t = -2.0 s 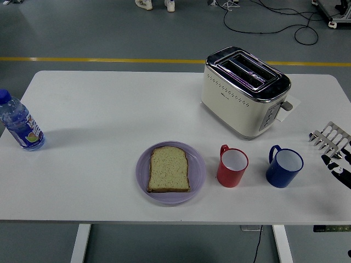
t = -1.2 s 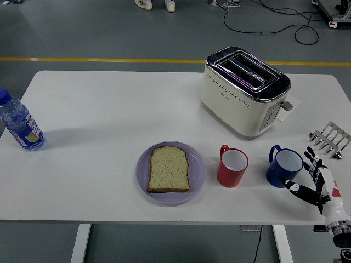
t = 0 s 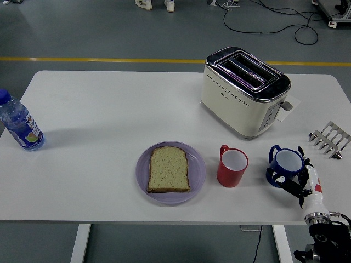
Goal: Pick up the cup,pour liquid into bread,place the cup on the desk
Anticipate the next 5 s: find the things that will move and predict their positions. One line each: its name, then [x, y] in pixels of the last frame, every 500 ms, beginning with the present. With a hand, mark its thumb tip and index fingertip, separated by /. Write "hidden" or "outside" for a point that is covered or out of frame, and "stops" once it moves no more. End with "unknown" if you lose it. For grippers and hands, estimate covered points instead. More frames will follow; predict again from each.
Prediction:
blue mug: [284, 167] [285, 166] [287, 163] [291, 161] [293, 159] [304, 147] [293, 123] [254, 112] [209, 117] [192, 124] [180, 132]
five-fingered robot hand: [268, 170]/[299, 147] [268, 168]/[299, 146] [270, 164]/[304, 143] [277, 159]/[300, 144] [279, 157]/[302, 145] [289, 145]/[315, 134] [275, 126]/[299, 106] [240, 123]/[255, 93] [202, 136]/[202, 100] [192, 141]/[180, 108] [184, 149]/[165, 123]

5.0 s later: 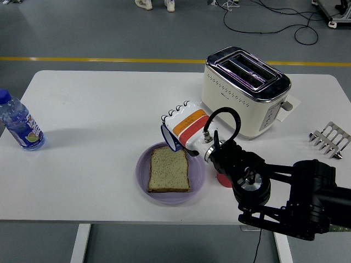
blue mug: [180, 132] [175, 135] [185, 119] [232, 87] [278, 92] [305, 112] [307, 131] [290, 147] [284, 158] [286, 164] [287, 163]
five-fingered robot hand: [184, 149]/[165, 123] [180, 153]/[158, 130] [185, 135]/[171, 106] [214, 101]/[233, 66] [261, 96]/[291, 76] [287, 115]/[320, 96] [289, 134]/[320, 117] [275, 149]/[302, 133] [269, 160]/[294, 143] [271, 165]/[295, 147] [272, 164]/[293, 144]

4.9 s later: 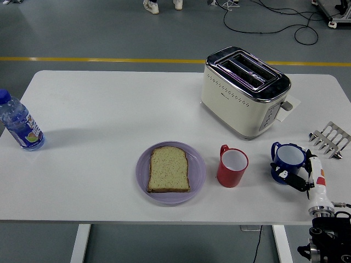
five-fingered robot hand: [272, 164]/[291, 145] [272, 165]/[299, 141] [272, 165]/[303, 138] [277, 159]/[309, 130] [298, 125]/[339, 97] [335, 114]/[342, 90] [350, 119]/[344, 96] [350, 125]/[348, 101] [350, 127]/[350, 103] [350, 129]/[350, 105] [350, 130]/[350, 106]

